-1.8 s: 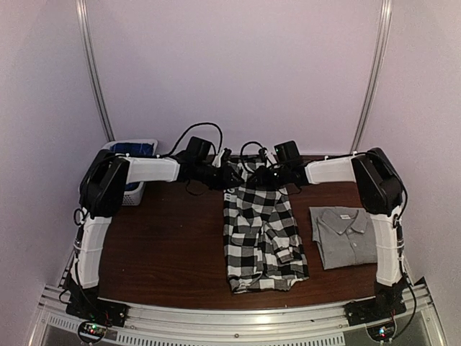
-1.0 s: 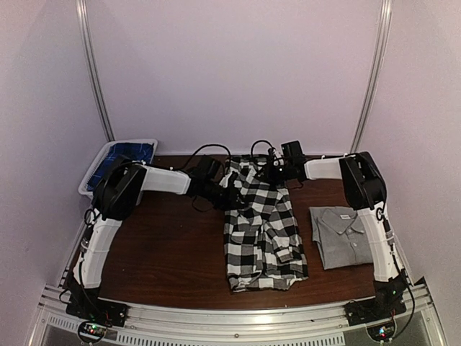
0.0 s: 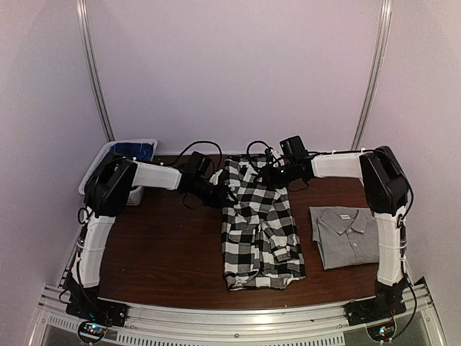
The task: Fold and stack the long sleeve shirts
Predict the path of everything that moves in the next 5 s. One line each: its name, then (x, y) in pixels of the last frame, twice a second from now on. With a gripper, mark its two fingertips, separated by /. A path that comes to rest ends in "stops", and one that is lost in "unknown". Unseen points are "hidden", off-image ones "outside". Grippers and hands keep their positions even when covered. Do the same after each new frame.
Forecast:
black and white plaid shirt: (259, 227) (259, 227) (259, 227) (259, 226) (258, 226) (254, 225) (239, 218) stops
robot's left gripper: (233, 205)/(237, 203) (221, 203)/(227, 200) (225, 199)/(231, 196) (222, 196)/(229, 194) (223, 195)/(230, 193) (226, 195)/(226, 195) (207, 190)/(208, 189) (196, 190)/(205, 188) (212, 234)/(219, 233) (209, 261)/(215, 260) (205, 265)/(212, 264)
robot's right gripper: (255, 181)/(263, 183) (268, 188)/(275, 190) (274, 182)/(283, 184) (280, 177)/(289, 179) (282, 186)/(292, 188) (279, 189)/(289, 190) (262, 204)/(271, 204) (260, 226)/(268, 225) (255, 248)/(263, 246) (254, 257)/(263, 255) (258, 267)/(267, 265)

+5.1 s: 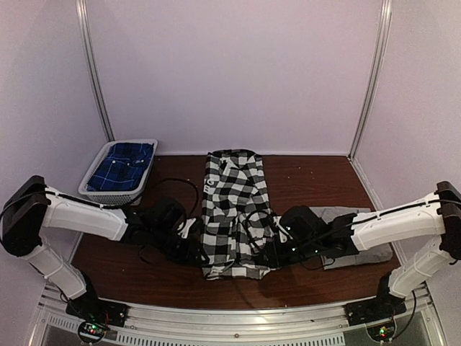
robot's left gripper: (202, 262)/(209, 261) (204, 223)/(212, 221) (204, 229)/(213, 228) (209, 228)/(212, 228) (214, 228)/(214, 228) (210, 237)/(210, 237) (208, 240)/(208, 240) (203, 236)/(208, 236) (228, 216)/(232, 215) (235, 225)/(239, 224) (225, 208)/(231, 206)
robot's right gripper: (258, 259)/(271, 257) (265, 239)/(277, 239) (266, 235)/(279, 235) (267, 233)/(279, 234) (267, 234)/(279, 234) (267, 236)/(279, 236) (267, 237)/(279, 237) (262, 228)/(272, 229) (260, 224)/(265, 224) (266, 232)/(271, 233) (273, 240)/(283, 241)

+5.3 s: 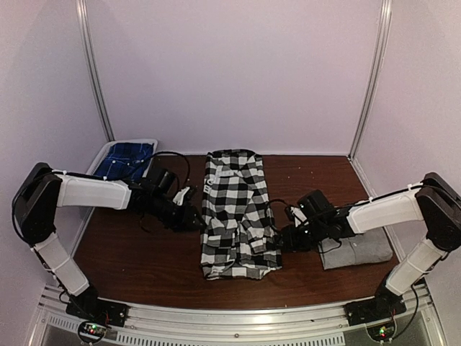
black and white plaid shirt: (238, 217) (238, 217) (238, 217) (238, 217) (237, 220) (234, 226) (231, 221) (230, 203) (230, 196) stops
robot's left gripper: (198, 229)/(207, 227) (196, 240)/(205, 236) (197, 245)/(206, 242) (202, 247)/(210, 243) (209, 247)/(210, 246) (202, 257)/(202, 257) (205, 249)/(205, 249) (204, 212)/(204, 212) (203, 210)/(203, 209) (200, 212)/(202, 206) (192, 201)/(198, 187)
robot's right gripper: (274, 246)/(285, 247) (272, 246)/(283, 248) (271, 246)/(280, 248) (270, 246)/(278, 249) (272, 249)/(275, 250) (272, 257)/(272, 257) (264, 242)/(264, 242) (257, 206)/(258, 206) (261, 201)/(261, 201) (259, 189)/(263, 193) (261, 187)/(270, 194)

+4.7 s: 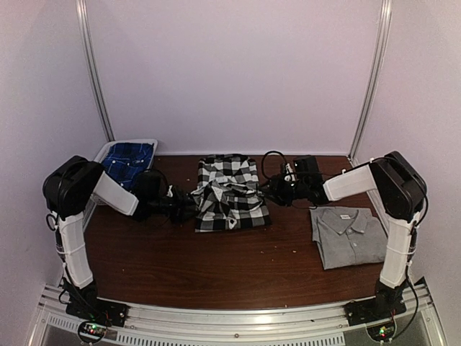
robot's left gripper: (198, 212)/(202, 201) (188, 201)/(195, 188) (175, 188)/(185, 178) (193, 199)/(200, 196) (212, 190)/(217, 189) (207, 180)/(214, 179) (202, 185)/(208, 184) (201, 184)/(207, 183) (201, 182)/(206, 181) (201, 183)/(207, 182) (206, 188)/(212, 187)
robot's right gripper: (259, 188)/(265, 195) (262, 183)/(273, 190) (253, 203)/(266, 206) (249, 205)/(256, 207) (254, 171)/(259, 174) (255, 173)/(263, 177) (247, 202)/(249, 202) (239, 198)/(241, 198) (230, 189)/(237, 191) (225, 180)/(234, 185) (227, 175)/(235, 181)

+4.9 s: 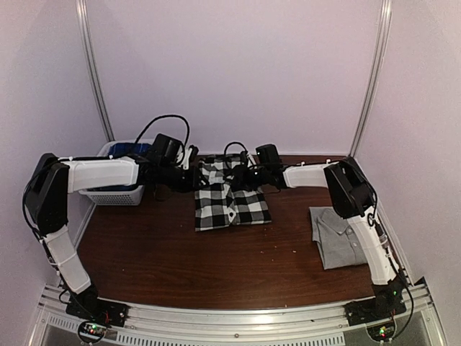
robot's left gripper: (204, 186)/(209, 185) (221, 190)/(226, 190) (235, 189)/(240, 188) (235, 177)/(240, 176) (218, 189)/(224, 188) (217, 206)/(222, 205) (213, 200)/(218, 199) (205, 193)/(211, 191) (190, 221)/(196, 219) (190, 229)/(195, 228) (193, 234)/(198, 232)
robot's right gripper: (225, 178)/(233, 183) (235, 162)/(242, 168) (245, 167)/(254, 172) (247, 190)/(255, 193) (252, 207)/(261, 209) (250, 204)/(260, 204) (231, 205)/(242, 204) (234, 215)/(246, 213) (263, 207)/(275, 207) (267, 221)/(277, 222) (267, 224)/(276, 224)

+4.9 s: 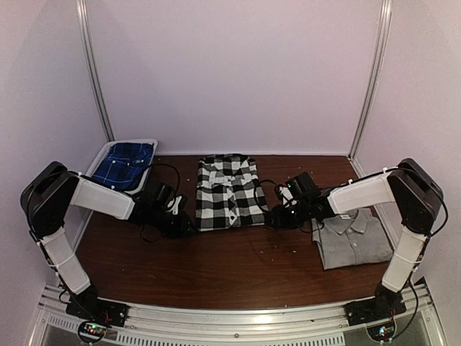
black and white plaid shirt: (230, 194) (230, 194) (230, 194) (230, 194) (227, 207) (226, 217) (226, 208) (228, 198) (231, 215) (231, 228) (234, 226)
robot's left gripper: (192, 234)/(198, 232) (197, 231)/(202, 230) (200, 228)/(201, 228) (200, 228)/(200, 228) (193, 244)/(193, 244) (185, 252)/(186, 252) (190, 231)/(190, 231) (199, 188)/(199, 188) (200, 207)/(200, 207) (194, 209)/(194, 209) (196, 206)/(199, 204)
robot's right gripper: (267, 223)/(275, 223) (266, 224)/(274, 225) (266, 223)/(272, 223) (267, 223)/(267, 223) (269, 234)/(269, 234) (270, 247)/(270, 247) (263, 224)/(263, 224) (250, 176)/(250, 176) (255, 202)/(255, 202) (265, 203)/(265, 203) (269, 202)/(269, 202)

